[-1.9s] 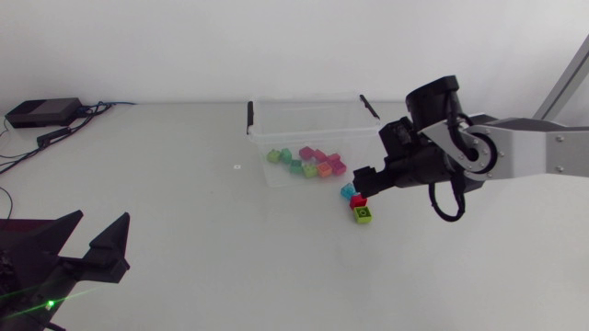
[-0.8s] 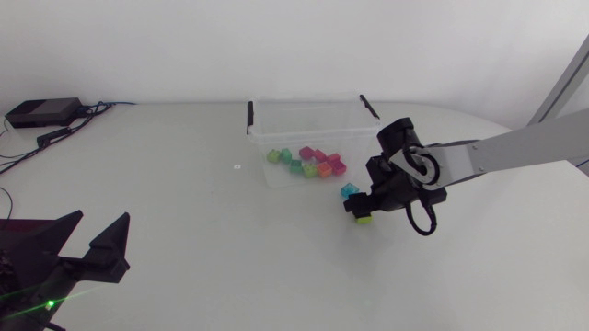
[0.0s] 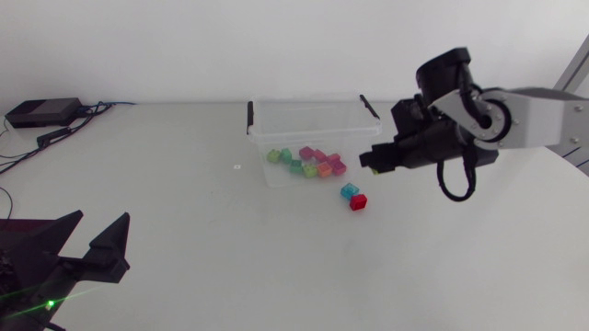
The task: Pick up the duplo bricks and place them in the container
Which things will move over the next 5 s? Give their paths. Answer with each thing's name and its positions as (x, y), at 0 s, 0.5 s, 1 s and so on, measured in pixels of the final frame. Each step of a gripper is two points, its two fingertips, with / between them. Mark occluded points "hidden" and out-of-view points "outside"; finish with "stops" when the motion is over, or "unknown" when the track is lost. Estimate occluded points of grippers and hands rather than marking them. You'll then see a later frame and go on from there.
lime green duplo brick: (376, 166) (370, 114) hidden (332, 165) stops
red duplo brick: (358, 201) (358, 201) (358, 201) (358, 201) (358, 201) (359, 199) (365, 185) (361, 133) hidden hidden hidden
robot's right gripper: (369, 170)/(381, 168) (349, 107)/(362, 105) (325, 118)/(350, 113) (358, 145)/(391, 134) (351, 200)/(380, 190) (345, 212)/(369, 203) (353, 198)/(363, 194) (360, 118)/(373, 114) (332, 111)/(343, 108) (317, 114)/(344, 105) (353, 170)/(382, 153)

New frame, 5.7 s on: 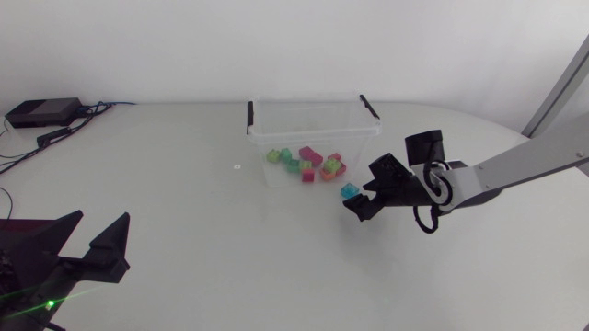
translucent blue duplo brick: (350, 191) (358, 174) (370, 149) (370, 123) (319, 93) (304, 122) (304, 147) stops
robot's left gripper: (86, 215)/(135, 219) (86, 215)/(135, 219) (86, 215)/(135, 219) (86, 215)/(135, 219) (86, 215)/(135, 219) (86, 215)/(135, 219) (86, 215)/(135, 219) (86, 215)/(135, 219) (86, 215)/(135, 219) (82, 210)/(131, 214) (76, 205)/(126, 207)
robot's right gripper: (342, 207)/(364, 191) (342, 202)/(357, 191) (351, 199)/(359, 194) (373, 115)/(383, 109) (316, 100)/(327, 95) (294, 116)/(316, 104) (361, 55)/(402, 38) (450, 81)/(503, 66) (482, 138)/(542, 125) (476, 177)/(534, 170) (461, 204)/(513, 203)

